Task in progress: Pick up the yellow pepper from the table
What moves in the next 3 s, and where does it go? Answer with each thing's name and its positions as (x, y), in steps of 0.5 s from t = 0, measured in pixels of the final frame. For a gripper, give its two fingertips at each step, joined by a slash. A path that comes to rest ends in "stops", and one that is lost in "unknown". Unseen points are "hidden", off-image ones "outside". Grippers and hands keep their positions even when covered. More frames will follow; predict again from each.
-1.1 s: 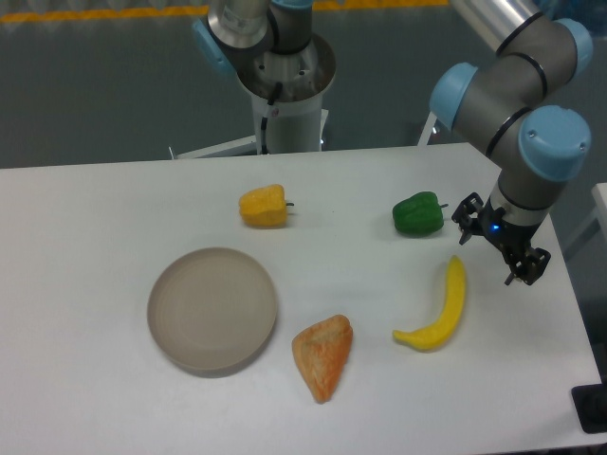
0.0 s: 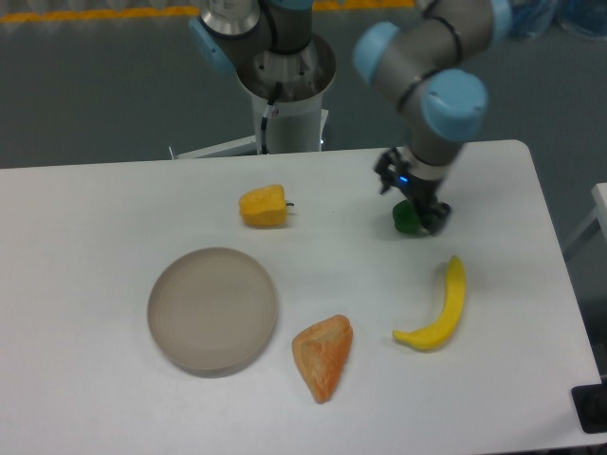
yellow bell pepper: (265, 207) (265, 207) (265, 207) (268, 209) (271, 211) (319, 215) (398, 228)
gripper: (415, 227)/(383, 190) (325, 216)/(304, 176) (274, 218)/(262, 177) (270, 220)/(259, 181) (269, 219)/(263, 198) (322, 221)/(317, 210) (419, 223)/(410, 214)

